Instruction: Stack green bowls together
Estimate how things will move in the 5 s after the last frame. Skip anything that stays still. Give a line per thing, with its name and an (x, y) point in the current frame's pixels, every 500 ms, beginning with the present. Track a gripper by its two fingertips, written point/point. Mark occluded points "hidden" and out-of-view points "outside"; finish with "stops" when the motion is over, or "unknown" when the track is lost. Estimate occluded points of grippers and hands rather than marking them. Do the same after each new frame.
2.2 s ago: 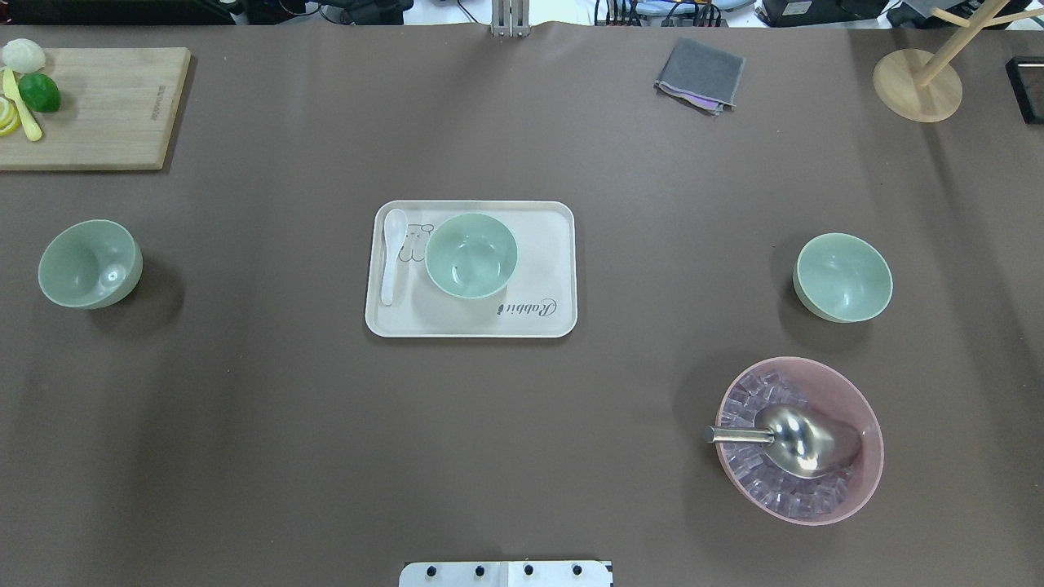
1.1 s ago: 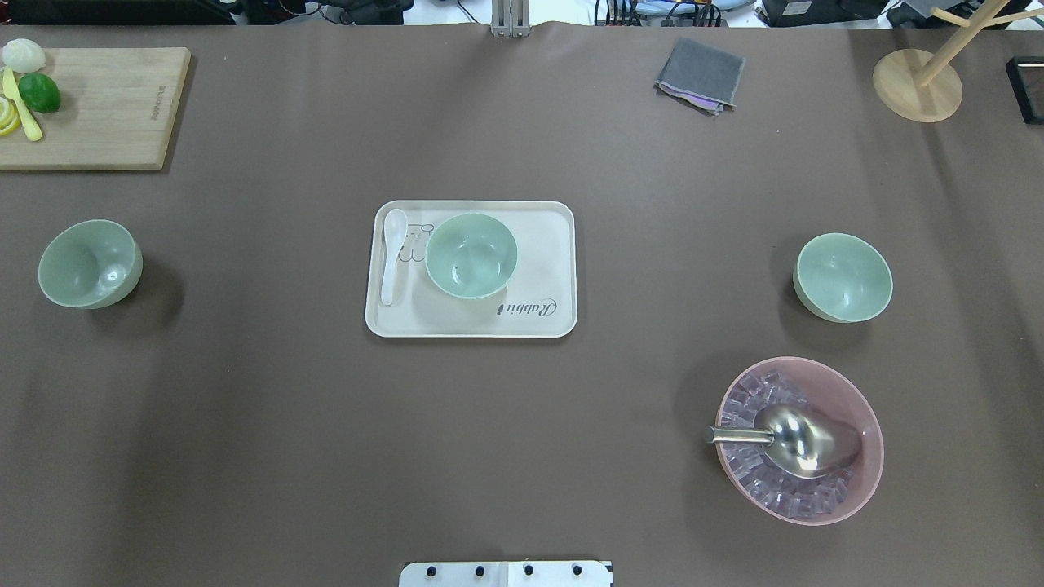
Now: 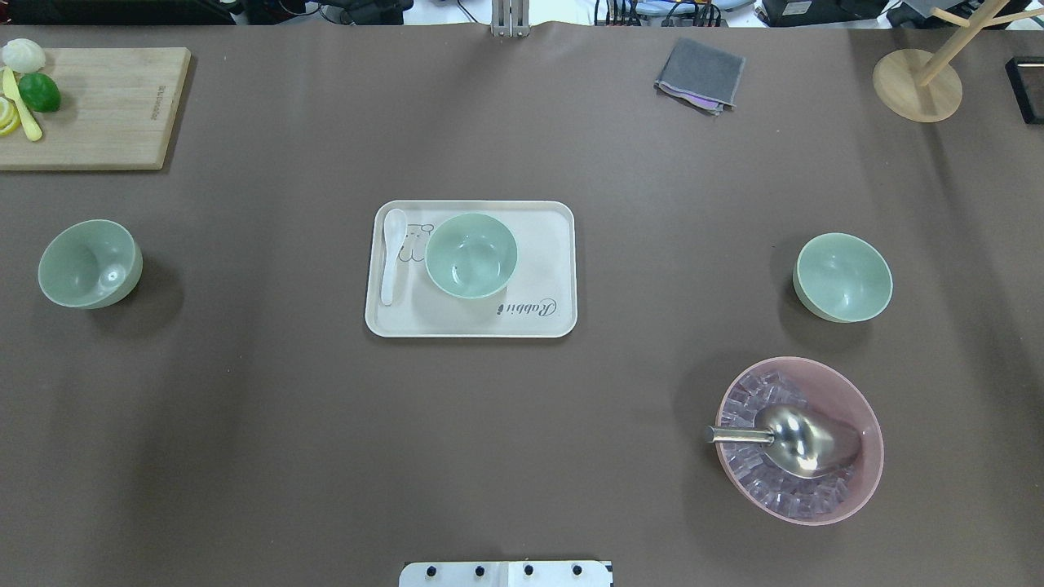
green bowl: (843, 277) (843, 277) (843, 277) (837, 277) (831, 277) (780, 253) (686, 206) (598, 173) (536, 182) (494, 206) (477, 232)
green bowl: (90, 264) (90, 264) (90, 264) (90, 264) (90, 264) (90, 264) (90, 264) (90, 264) (123, 243) (192, 198) (260, 168)
robot's left gripper: outside outside outside outside outside outside outside/(51, 253) (39, 258)/(67, 263) (80, 251)/(83, 251) (149, 195)/(152, 195) (215, 160)/(217, 159)
robot's right gripper: outside (966, 196)/(1021, 189) (867, 234)/(919, 225) (847, 263)/(893, 255) (858, 276)/(875, 273) (836, 249)/(839, 249) (729, 196)/(732, 197) (640, 190)/(643, 191) (579, 199)/(582, 201) (533, 226)/(536, 227) (512, 259)/(515, 260)

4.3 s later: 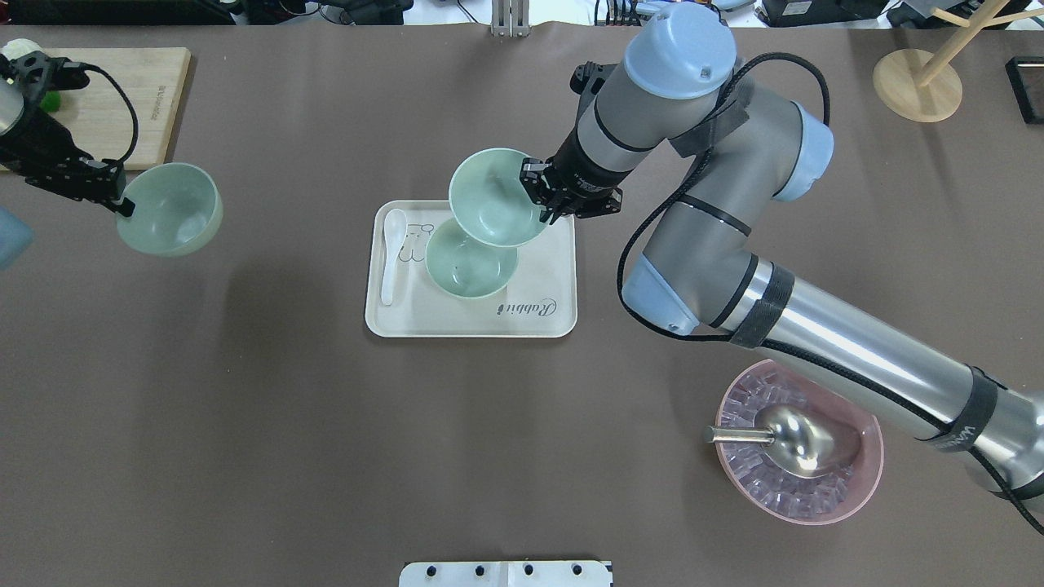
green bowl: (499, 197) (483, 223) (467, 248) stops
green bowl: (170, 209) (237, 178) (304, 149) (364, 169) (434, 195) (463, 232) (470, 245) stops
robot's left gripper: (130, 211)/(132, 211) (190, 165)/(192, 164) (260, 163)/(263, 163) (324, 182)/(327, 181) (392, 209)/(394, 209) (418, 232)/(427, 230) (380, 208)/(429, 195) (232, 159)/(287, 143) outside/(29, 175) outside outside
robot's right gripper: (547, 217)/(550, 218) (515, 252)/(518, 253) (510, 264)/(513, 265) (506, 243)/(537, 253) (587, 177)/(643, 200) (623, 172)/(678, 194) (630, 168)/(685, 189) (710, 147)/(764, 164) (875, 127)/(927, 133) (1013, 144)/outside (1035, 147)/outside

